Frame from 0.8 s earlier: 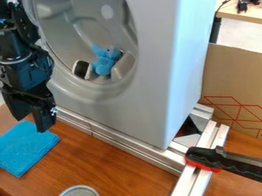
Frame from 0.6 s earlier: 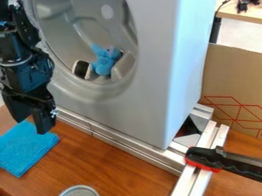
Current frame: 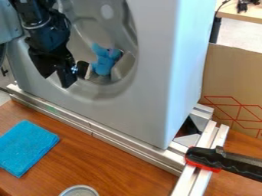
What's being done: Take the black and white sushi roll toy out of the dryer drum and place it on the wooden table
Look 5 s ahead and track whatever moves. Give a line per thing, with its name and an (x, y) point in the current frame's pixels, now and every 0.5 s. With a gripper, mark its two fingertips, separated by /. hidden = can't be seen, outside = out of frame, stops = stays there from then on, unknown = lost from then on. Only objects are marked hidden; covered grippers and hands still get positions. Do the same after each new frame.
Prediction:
black and white sushi roll toy: (82, 70) (82, 70) (83, 69) (83, 69) (85, 69) (66, 82) (40, 108) (62, 161) (59, 173) (55, 173) (55, 173)
black robot gripper: (45, 78)/(65, 88) (56, 72)/(75, 80) (63, 72)/(80, 79) (69, 72)/(85, 78) (74, 73)/(87, 78) (54, 86)/(68, 91) (28, 113)/(42, 117) (51, 163)/(64, 171) (47, 175)/(62, 184) (44, 154)/(60, 166) (44, 134)/(62, 146)

